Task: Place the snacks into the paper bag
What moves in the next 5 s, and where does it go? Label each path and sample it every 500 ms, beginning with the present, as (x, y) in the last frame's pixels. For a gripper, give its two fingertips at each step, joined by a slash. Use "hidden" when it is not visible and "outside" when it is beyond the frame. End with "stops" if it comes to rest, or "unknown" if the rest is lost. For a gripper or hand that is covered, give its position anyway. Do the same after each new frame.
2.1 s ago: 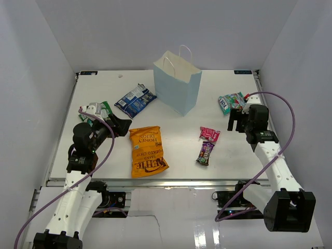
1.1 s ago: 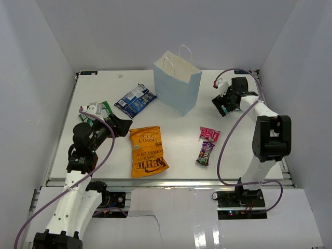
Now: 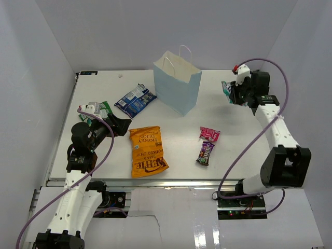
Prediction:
teal candy bag: (234, 93) (203, 44) (179, 53) (179, 58) hidden hidden hidden hidden hidden hidden hidden
orange chip bag: (148, 152) (148, 152) (148, 152) (148, 152) (148, 152) (148, 152) (148, 152) (148, 152) (151, 147) (155, 139) (160, 133)
robot's left gripper: (116, 119)/(130, 119) (117, 119)/(130, 119) (116, 120)/(130, 119) (115, 120)/(129, 119) (113, 120)/(127, 118) (113, 124)/(126, 116) (125, 136)/(138, 129) (128, 144)/(142, 138) (136, 144)/(145, 141) (145, 135)/(147, 135) (157, 122)/(158, 122)
robot's right gripper: (229, 96)/(232, 96) (204, 49)/(205, 48) (181, 57)/(181, 56) (181, 63)/(184, 61) (184, 66)/(190, 62) (202, 112)/(212, 102) (201, 129)/(208, 118) (200, 132)/(207, 121) (199, 134)/(205, 123) (196, 137)/(201, 128) (184, 134)/(189, 128)

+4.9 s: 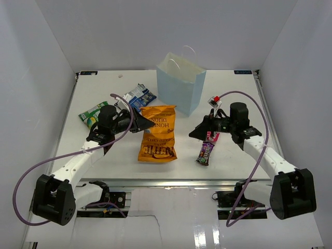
orange chip bag: (158, 134) (164, 132) (165, 133) (171, 130) (184, 83) (201, 31) (190, 45) (180, 62) (179, 80) stops
robot's left gripper: (153, 123)/(154, 123) (161, 122)/(162, 122) (163, 122)/(163, 123) (162, 121)/(165, 122) (132, 114)/(145, 120) (130, 126)/(143, 131) (130, 126)/(143, 131) (131, 127)/(143, 131) (131, 127)/(144, 131) (123, 123)/(135, 116) (121, 119)/(127, 108)
robot's right gripper: (188, 134)/(194, 128) (176, 130)/(181, 124) (173, 128)/(173, 120) (175, 123)/(176, 121) (187, 73)/(188, 70) (205, 19)/(207, 17) (191, 40)/(193, 38) (181, 58)/(183, 56) (185, 61)/(197, 49) (198, 118)/(207, 104) (198, 135)/(204, 122)

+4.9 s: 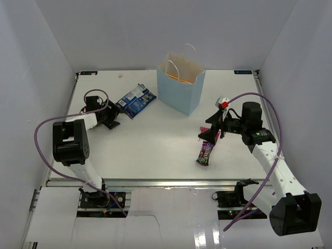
blue chip bag: (135, 101) (136, 100) (135, 100) (133, 104) (141, 117) (145, 126) (146, 131) (142, 123) (167, 72) (179, 44) (177, 57)
robot's left gripper: (120, 122)/(126, 112) (123, 112)/(127, 103) (125, 107)/(125, 107) (121, 105)/(121, 105) (128, 119)/(128, 119) (131, 126)/(131, 126) (131, 126)/(131, 126) (122, 107)/(127, 102) (112, 117)/(121, 116) (113, 122)/(123, 122) (113, 121)/(123, 122)
robot's right gripper: (198, 135)/(205, 122) (198, 136)/(204, 123) (197, 139)/(202, 125) (182, 152)/(182, 132) (142, 152)/(143, 135) (132, 140)/(136, 127) (135, 131)/(136, 127) (142, 127)/(142, 126) (160, 77)/(161, 76) (183, 23)/(184, 21) (175, 47)/(176, 47)

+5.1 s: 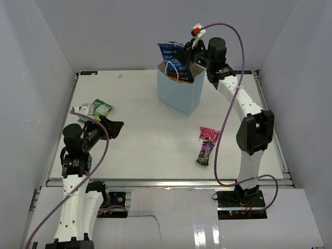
blue chip bag: (176, 63) (175, 74) stops
green and yellow candy bag: (96, 113) (96, 113) (96, 113) hidden hidden (117, 107) (144, 132) (157, 149) (159, 149) (171, 127) (182, 49)
robot's left gripper: (113, 121)/(123, 122) (112, 122)/(123, 121) (105, 119)/(119, 116) (95, 114)/(109, 114) (94, 109)/(104, 111) (106, 105)/(106, 105) (146, 129)/(147, 129) (158, 146)/(158, 146) (158, 146)/(160, 148) (140, 122)/(151, 134) (136, 126)/(149, 136)
robot's right gripper: (174, 54)/(175, 54) (173, 73)/(182, 67) (196, 87)/(207, 74) (196, 139)/(200, 125) (196, 139)/(199, 124) (195, 142)/(198, 127) (189, 158)/(185, 137) (173, 157)/(166, 139) (167, 150)/(166, 146) (176, 139)/(176, 136) (192, 56)/(194, 53)

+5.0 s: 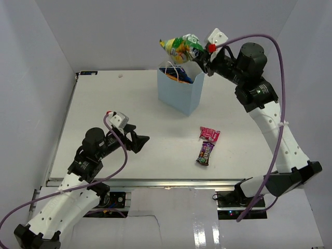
green and yellow candy bag: (182, 49) (182, 54) (174, 66) (183, 71) (185, 72) stops
purple M&M's packet: (205, 154) (205, 154) (205, 154) (205, 154) (205, 154) (205, 154) (203, 155) (203, 155) (203, 130) (200, 75) (187, 74)
robot's right gripper: (192, 56)/(194, 53) (191, 59)/(193, 57) (187, 70)/(189, 67) (183, 73)/(193, 61) (198, 119)/(209, 108) (202, 141)/(216, 140) (200, 144)/(211, 145) (201, 145)/(204, 146) (199, 135)/(199, 134) (196, 55)/(197, 55) (179, 59)/(179, 59)

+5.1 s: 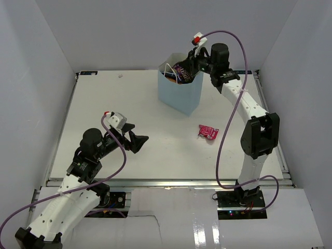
pink snack packet: (209, 132) (209, 132) (209, 132) (209, 132) (210, 131) (206, 121) (192, 61) (189, 66) stops
robot's right gripper: (180, 64)/(180, 63) (181, 70)/(189, 63) (200, 108)/(210, 96) (204, 135)/(210, 122) (205, 134)/(208, 128) (204, 123)/(205, 121) (190, 58)/(190, 58) (183, 72)/(194, 64) (204, 100)/(218, 88) (219, 128)/(236, 122) (222, 131)/(240, 126)

